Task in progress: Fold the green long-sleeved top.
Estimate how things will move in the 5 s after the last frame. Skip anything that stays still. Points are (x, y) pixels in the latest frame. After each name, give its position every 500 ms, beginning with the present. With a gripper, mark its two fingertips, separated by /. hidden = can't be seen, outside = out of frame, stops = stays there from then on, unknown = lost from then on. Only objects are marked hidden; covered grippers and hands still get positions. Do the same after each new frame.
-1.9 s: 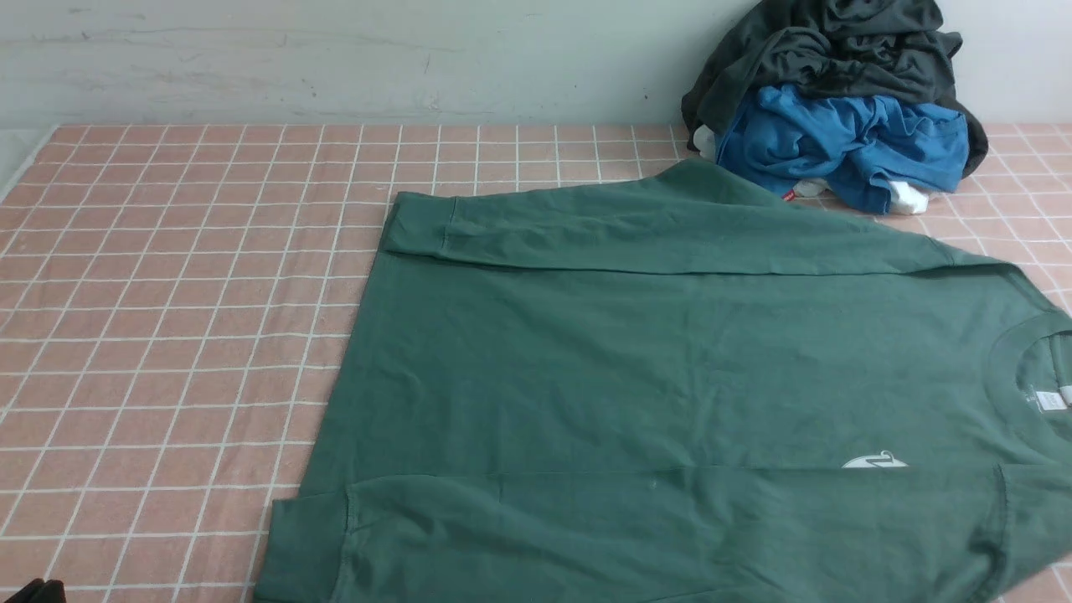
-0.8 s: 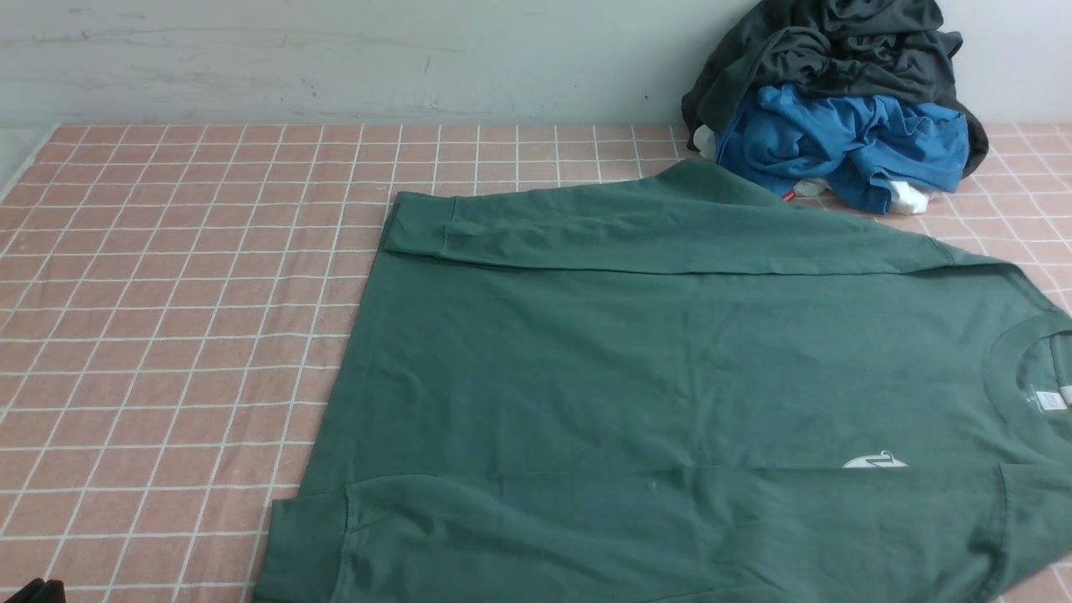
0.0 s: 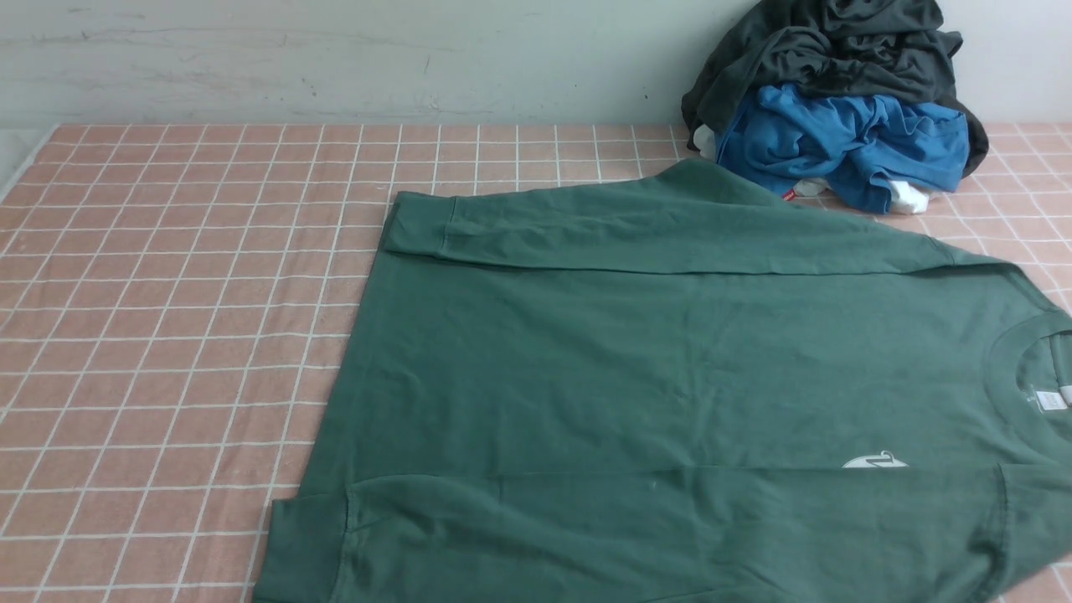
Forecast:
robot's left gripper: outside (169, 347)/(169, 347) (270, 491)/(323, 494) (287, 505)/(315, 506) (299, 458)/(299, 458) (265, 525)/(279, 527) (268, 534)/(291, 537) (280, 483)/(282, 483) (307, 315)/(308, 315) (336, 302)/(343, 303) (366, 200)/(402, 204)
robot's right gripper: outside outside (920, 526)/(920, 526) (912, 523)/(913, 523) (912, 521)/(913, 521) (911, 519)/(912, 518) (907, 516)/(908, 516) (906, 514)/(907, 514) stops

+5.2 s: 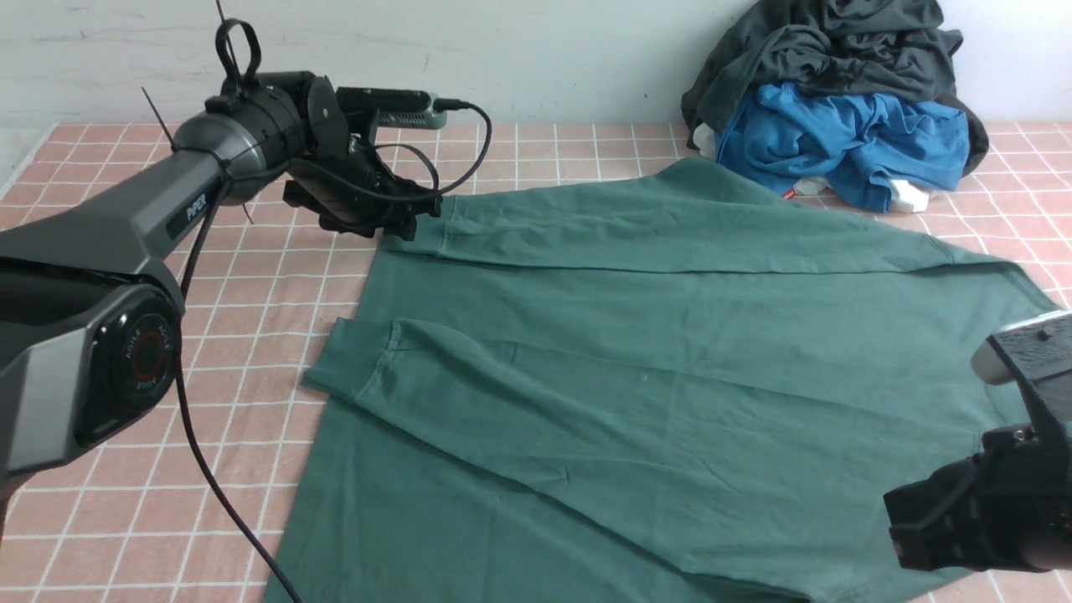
robot's left gripper: (378, 228)/(412, 231) (404, 237)/(407, 237) (402, 211)/(404, 211) (382, 209)/(412, 214) (398, 226)/(410, 228) (401, 238)/(401, 238) (366, 230)/(366, 230) (315, 376)/(318, 377) (257, 407)/(292, 425) outside outside
robot's right gripper: (900, 508)/(901, 508) (900, 508)/(901, 508) (900, 508)/(900, 508) (899, 503)/(900, 502) (893, 512)/(893, 512) (892, 513)/(892, 513) (892, 519)/(893, 518) (887, 521)/(888, 521) (885, 545)/(886, 545) (840, 576)/(841, 576) (820, 594)/(820, 593)

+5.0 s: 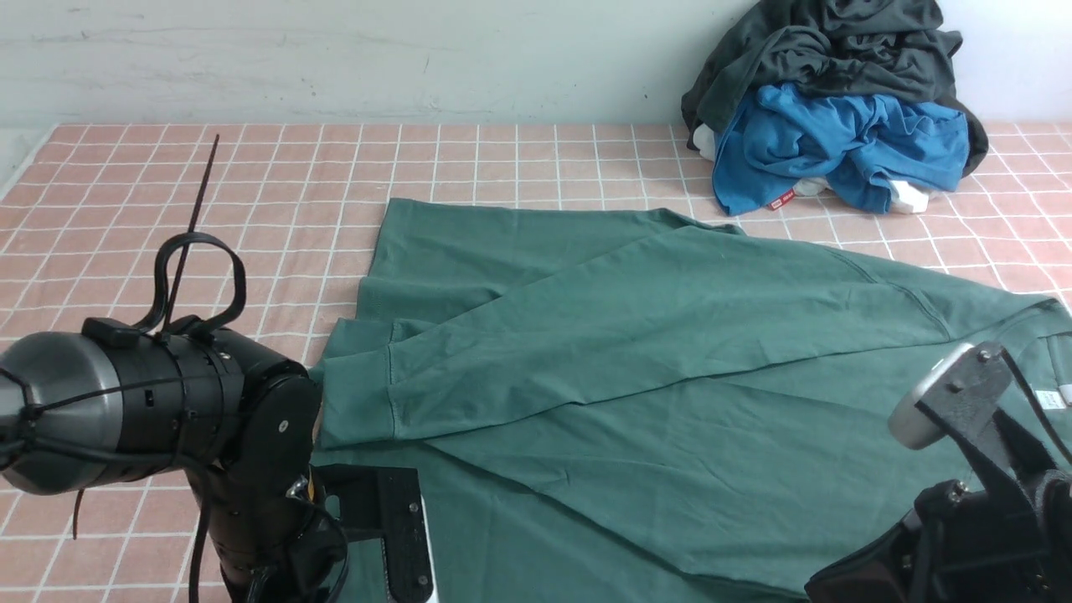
green long-sleeved top: (670, 417) (661, 422) (652, 426) (647, 429) (647, 429) (647, 429) (640, 408) (630, 372) (620, 337) (627, 318) (643, 317)
robot's left gripper: outside (250, 547)/(250, 549) (192, 557)/(192, 559) (211, 558)/(211, 559) (229, 560)/(230, 561) (230, 560)/(230, 561) (240, 566)/(241, 567) (236, 550)/(237, 551) (253, 245)/(255, 245) (339, 211)/(347, 212) (315, 167)/(358, 172)
robot's right gripper: (820, 594)/(820, 593) (837, 547)/(837, 546) outside/(962, 551) (948, 596)/(950, 555) (959, 539)/(959, 538) (955, 574)/(968, 530) outside/(957, 568) (967, 536)/(968, 532) (903, 298)/(905, 295) (845, 270)/(852, 263) (792, 212)/(811, 204)

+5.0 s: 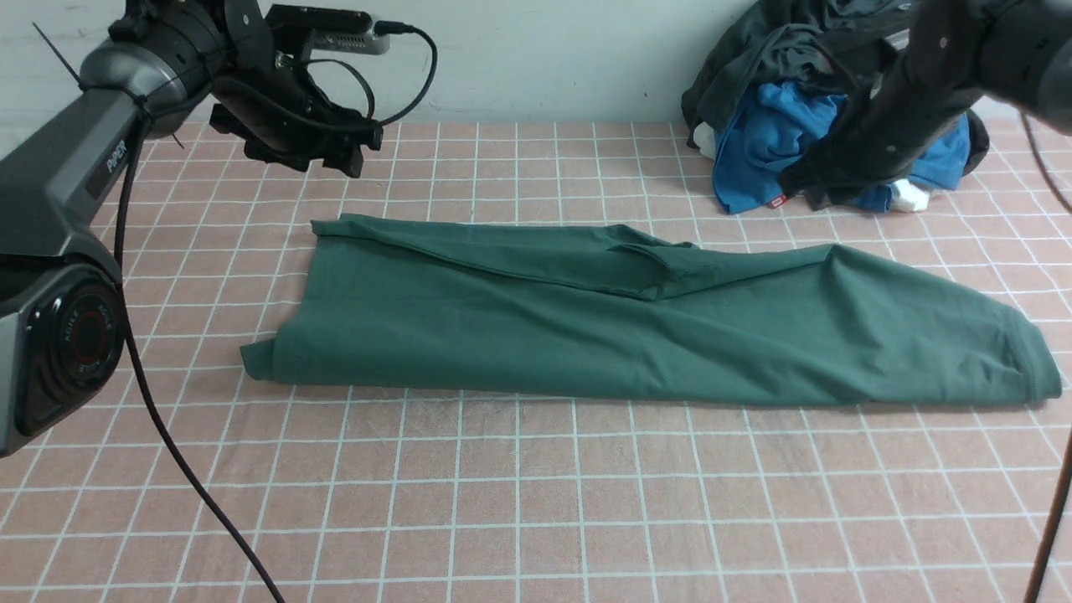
green long-sleeved top: (643, 317) (641, 314) (637, 310) (637, 309) (638, 308) (638, 308) (638, 308) (638, 308) (646, 305) (632, 304) (598, 306)
robot's left gripper: (313, 163)/(357, 169) (411, 241)/(412, 242) (425, 236)/(425, 236) (493, 242)/(493, 242) (413, 181)/(413, 181) outside (105, 185)/(105, 185) (92, 410)/(92, 410) (90, 389)/(90, 389) (115, 379)/(115, 379) (128, 372)/(128, 372)
robot's right gripper: (807, 207)/(829, 198) (662, 304)/(662, 304) (698, 188)/(704, 187) (635, 271)/(640, 268) (715, 128)/(731, 125) (989, 137)/outside (942, 353)/(1019, 357) (996, 326)/outside (988, 357)/(1019, 362) outside (584, 129)/(590, 129)

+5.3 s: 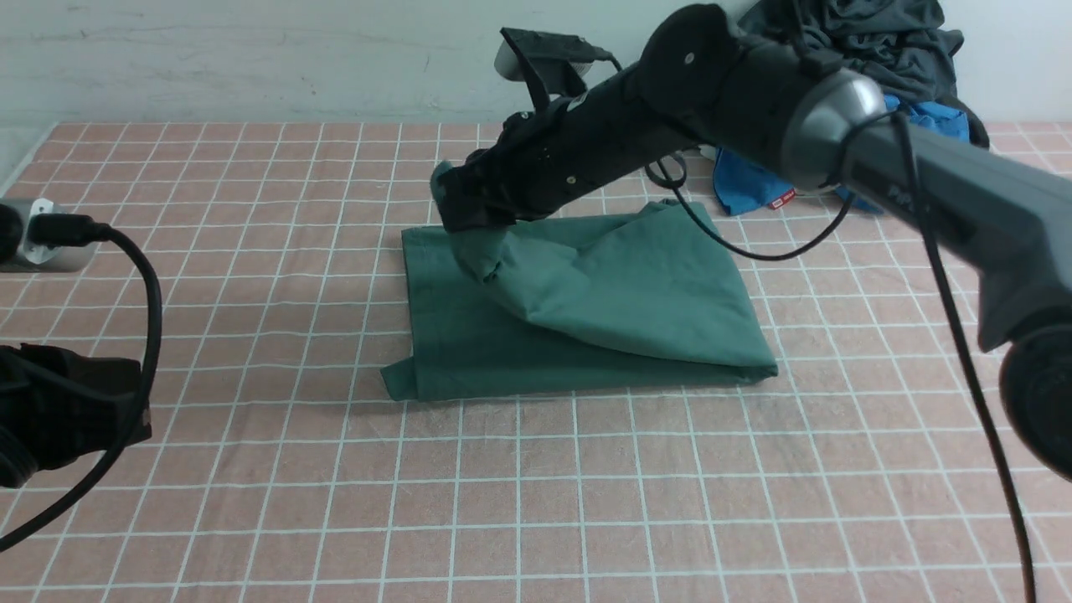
robot's left gripper: (129, 375)/(129, 375) (45, 334)/(45, 334) outside outside outside outside outside outside outside outside (7, 546)/(7, 546)
robot's right gripper: (445, 212)/(457, 210) (453, 237)/(481, 232) (364, 314)/(364, 314) outside outside outside outside outside stops

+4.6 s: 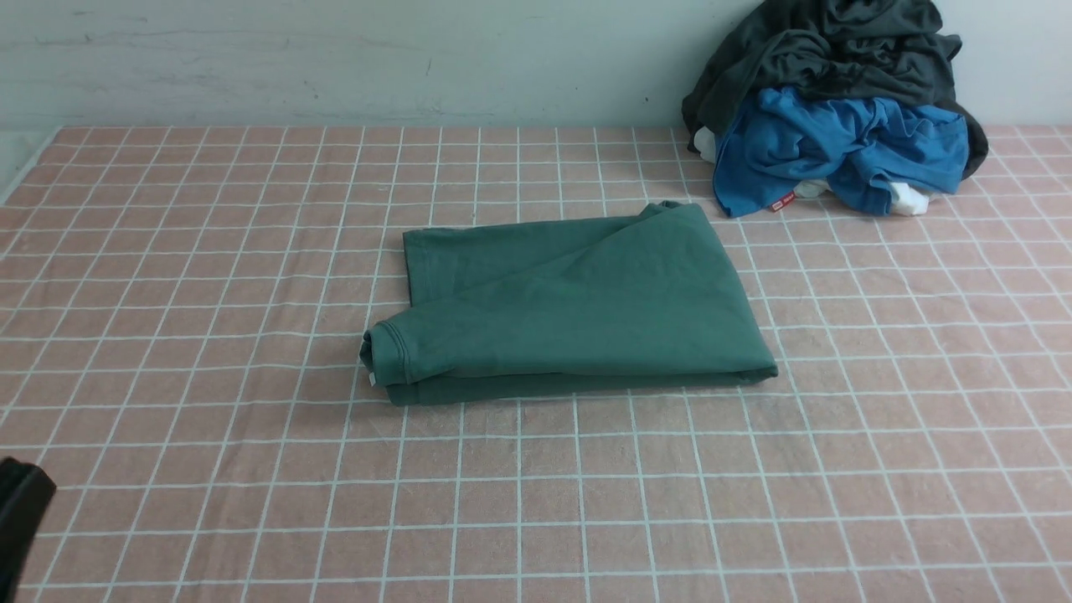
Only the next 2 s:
robot's left gripper: (23, 477)/(23, 477) outside (26, 599)/(26, 599) stops

